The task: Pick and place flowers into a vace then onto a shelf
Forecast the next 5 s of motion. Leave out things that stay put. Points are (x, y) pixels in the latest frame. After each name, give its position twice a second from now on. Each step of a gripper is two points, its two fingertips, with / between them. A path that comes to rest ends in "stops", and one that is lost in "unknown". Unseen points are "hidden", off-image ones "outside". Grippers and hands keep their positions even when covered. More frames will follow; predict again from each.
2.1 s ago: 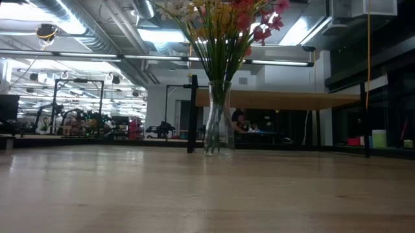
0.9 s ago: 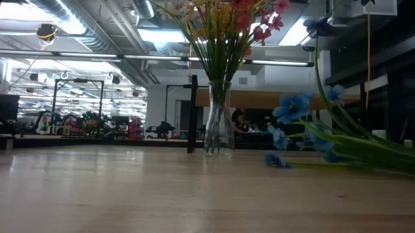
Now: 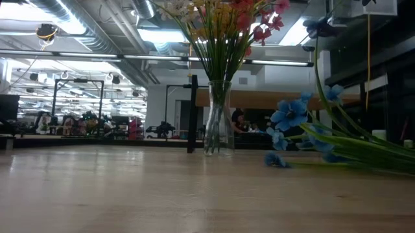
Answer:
blue artificial flower bunch: (348, 133) (348, 133) (348, 133) (348, 133) (348, 133) (347, 134) (346, 134) (345, 136) (344, 137) (342, 139) (339, 140)
robot's right gripper: outside (370, 36)/(370, 36) (367, 40)/(367, 40) (366, 47)/(366, 47) (363, 57)/(363, 57) (365, 100)/(365, 100) (366, 117)/(363, 118) (395, 127)/(378, 138) (391, 133)/(370, 146) (386, 153)/(369, 166) (369, 159)/(355, 171)

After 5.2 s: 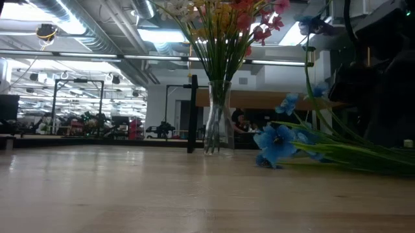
blue artificial flower bunch: (338, 140) (336, 140) (324, 109) (313, 68) (302, 42) (289, 21) (276, 0) hidden hidden hidden hidden
robot's right gripper: (361, 158)/(350, 168) (337, 160)/(336, 161) (324, 110)/(324, 111) (321, 62)/(321, 62) (318, 25)/(318, 25) outside outside outside outside outside outside

